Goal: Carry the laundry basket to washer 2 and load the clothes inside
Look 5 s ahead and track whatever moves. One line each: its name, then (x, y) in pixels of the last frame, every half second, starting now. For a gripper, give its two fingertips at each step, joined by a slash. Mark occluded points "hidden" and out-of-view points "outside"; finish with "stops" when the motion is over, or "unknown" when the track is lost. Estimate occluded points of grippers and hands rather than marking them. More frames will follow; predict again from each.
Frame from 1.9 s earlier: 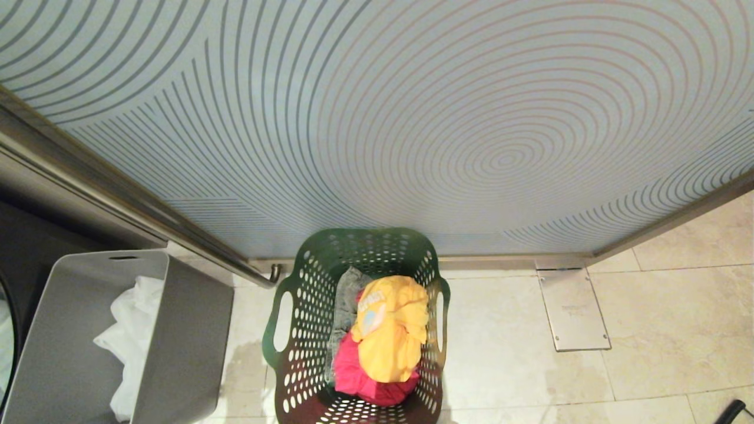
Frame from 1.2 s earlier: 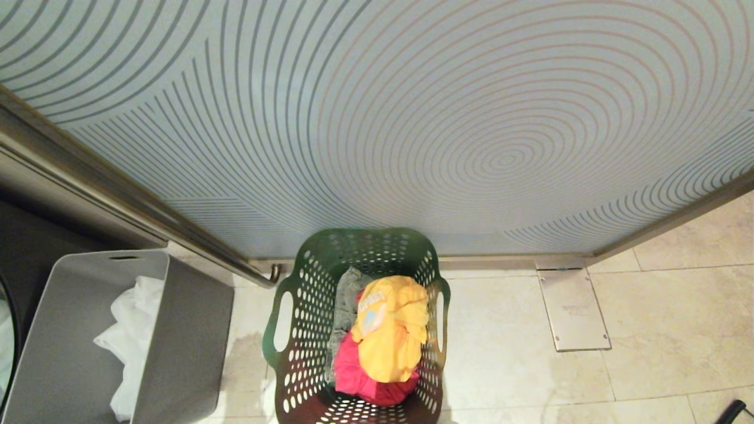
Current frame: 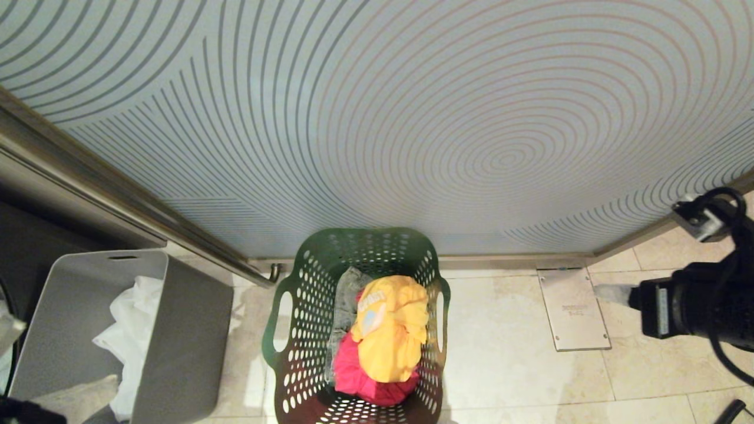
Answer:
robot's left gripper: (110, 384)/(113, 385) (163, 356)/(200, 367) (181, 368)/(232, 386) (212, 360)/(262, 379) (227, 352)/(276, 370) (240, 350)/(288, 368) (247, 346)/(294, 362) (251, 346)/(298, 363) (258, 313)/(306, 326) (261, 316)/(307, 327) (291, 342)/(334, 337)
robot's right gripper: (601, 286)/(603, 286) (497, 282)/(520, 281) (458, 298)/(497, 300) (436, 302)/(478, 305) (420, 278)/(461, 286) (409, 283)/(448, 295) (401, 291)/(438, 307) (403, 310)/(441, 325) (413, 323)/(451, 337) (415, 321)/(454, 335) (414, 322)/(452, 331)

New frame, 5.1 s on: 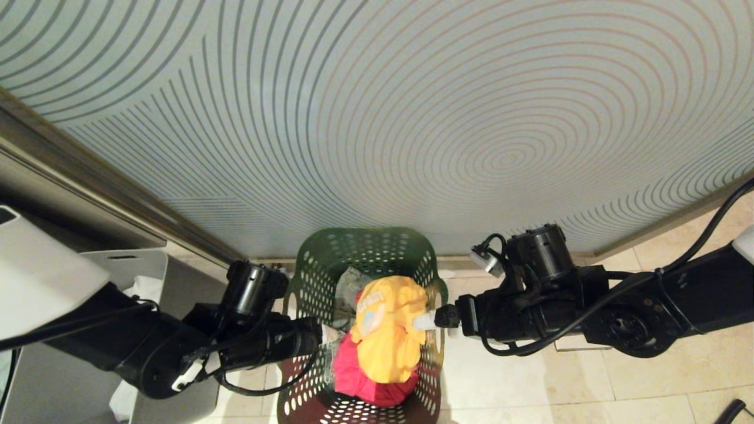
green perforated laundry basket: (360, 327) (365, 328) (368, 329) (367, 329) (365, 329) (371, 328) (376, 326) (381, 325) stops
robot's left gripper: (294, 343)/(336, 336) (312, 348)/(353, 339) (316, 349)/(356, 340) (317, 350)/(357, 341) (325, 345)/(349, 339) (329, 343)/(343, 340) (331, 344)/(340, 343) (328, 358)/(335, 356) (328, 356)/(336, 355) (324, 355)/(332, 354) (322, 362)/(330, 361)
robot's right gripper: (413, 321)/(451, 330) (409, 324)/(447, 333) (405, 318)/(442, 326) (408, 317)/(440, 324) (419, 310)/(422, 311) (420, 311)/(422, 312) (420, 307)/(422, 308) (428, 314)/(430, 315) (442, 327)/(444, 328) stops

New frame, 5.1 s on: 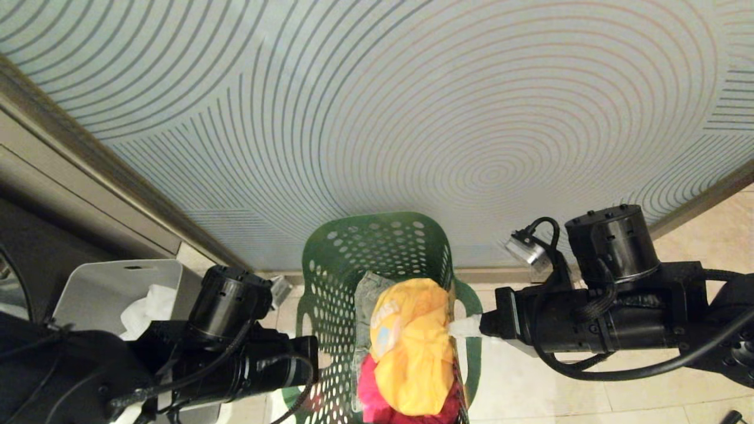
robot's right gripper: (448, 326)/(450, 327) (452, 323)/(454, 324) (452, 307)/(454, 308) (452, 304)/(454, 305) (451, 305)/(453, 306) (452, 309)/(454, 309) (455, 311)/(457, 312) (455, 312)/(457, 312) (453, 313)/(456, 313) stops

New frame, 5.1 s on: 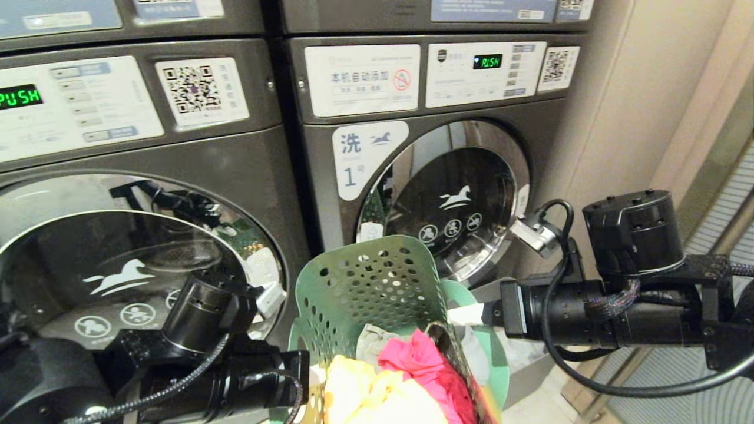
green perforated laundry basket: (388, 332) (388, 333) (390, 334) (393, 335) (405, 336) (432, 335) (458, 335) (479, 336) (487, 338) stops
robot's left gripper: (316, 373)/(324, 373) (317, 374)/(325, 373) (316, 376)/(324, 375) (316, 377)/(324, 377) (333, 358)/(340, 357) (376, 313)/(382, 312) (411, 305)/(417, 305) (440, 316)/(447, 316) (452, 325)/(459, 326) stops
robot's right gripper: (449, 310)/(451, 310) (449, 310)/(451, 311) (448, 307)/(450, 307) (449, 310)/(451, 310) (458, 300)/(460, 301) (475, 294)/(478, 294) (491, 286)/(493, 287) (505, 296)/(507, 297) (509, 301)/(511, 302) (516, 305)/(518, 305) (522, 305)/(525, 306)

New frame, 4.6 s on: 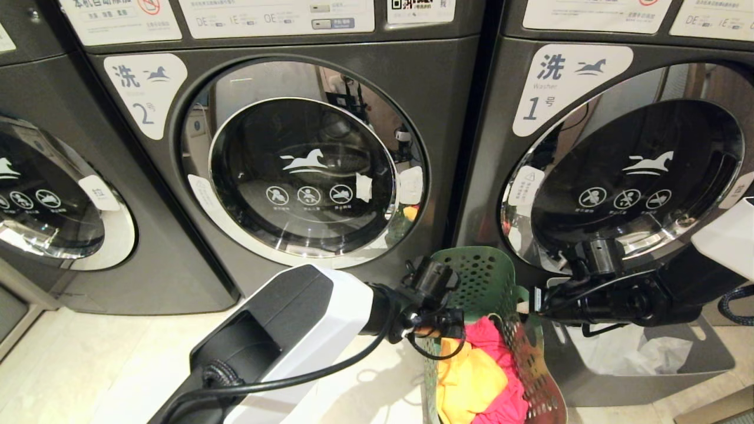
green perforated laundry basket: (491, 337) (487, 335) (485, 335) (482, 343) (479, 349) (479, 348) (479, 347) (478, 347) (481, 347) (493, 347) (508, 347)
robot's left gripper: (454, 326)/(458, 327) (454, 326)/(457, 327) (450, 324)/(454, 325) (447, 327)/(450, 327) (444, 325)/(447, 326) (441, 331)/(445, 332) (441, 332)/(444, 333) (431, 332)/(455, 336) (398, 339)/(439, 344) (374, 345)/(421, 345) (372, 343)/(421, 342)
robot's right gripper: (519, 304)/(521, 305) (523, 306)/(525, 307) (523, 308)/(525, 309) (522, 309)/(525, 310) (521, 308)/(524, 309) (521, 310)/(524, 311) (521, 311)/(523, 311) (521, 310)/(524, 311) (523, 311)/(525, 312) (551, 325)/(553, 326) (574, 325)/(577, 325)

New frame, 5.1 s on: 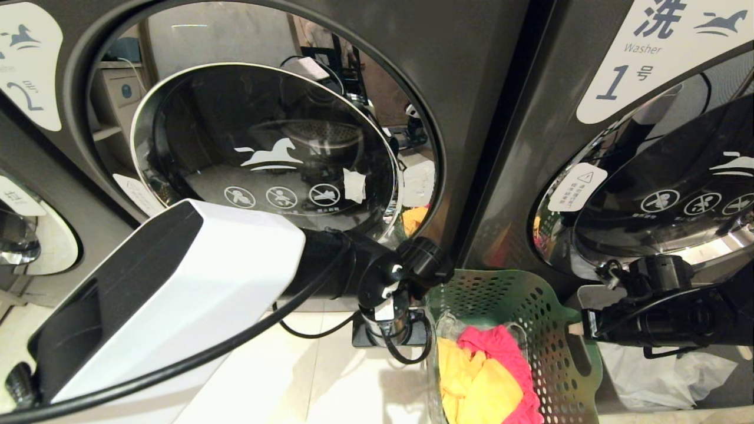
robot's left gripper: (372, 343)/(422, 342) (358, 354)/(410, 354) (352, 354)/(406, 354) (340, 359)/(396, 358) (312, 365)/(345, 363) (195, 347)/(198, 346) (33, 416)/(36, 415) outside outside outside outside
robot's right gripper: (576, 326)/(578, 327) (584, 335)/(587, 336) (577, 333)/(595, 337) (580, 339)/(618, 345) (626, 349)/(653, 352) (694, 339)/(697, 339) outside outside outside outside outside

